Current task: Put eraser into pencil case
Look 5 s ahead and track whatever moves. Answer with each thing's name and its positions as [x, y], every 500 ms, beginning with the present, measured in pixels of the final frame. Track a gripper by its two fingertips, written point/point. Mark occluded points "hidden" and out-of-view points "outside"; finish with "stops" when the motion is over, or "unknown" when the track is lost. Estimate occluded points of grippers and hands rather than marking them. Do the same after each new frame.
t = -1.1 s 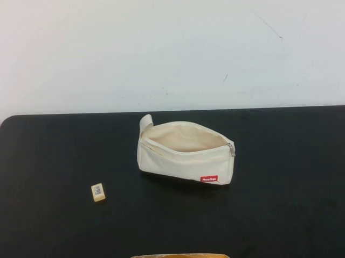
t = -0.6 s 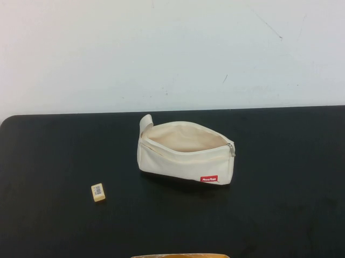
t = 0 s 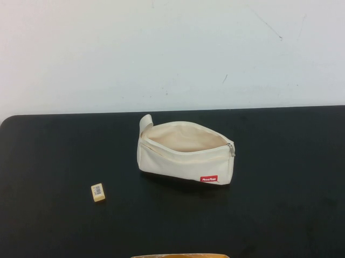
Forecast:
small yellow eraser: [98, 192] [98, 192] [98, 192] [98, 192] [98, 192] [98, 192] [98, 192] [92, 191] [110, 169] [172, 118] [186, 127]
robot's left gripper: outside outside outside outside [62, 176]/[62, 176] [81, 177]/[101, 176] [90, 189]/[114, 187] [96, 190]/[106, 190] [83, 166]/[92, 167] [175, 88]/[184, 88] [180, 109]/[200, 114]

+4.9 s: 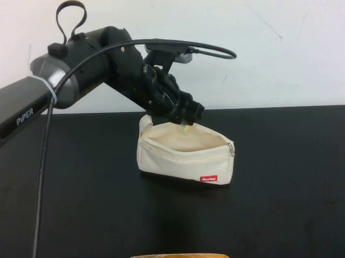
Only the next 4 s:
robot's left gripper: [186, 113]/[197, 116] [175, 59]/[180, 61] outside outside outside outside outside outside outside

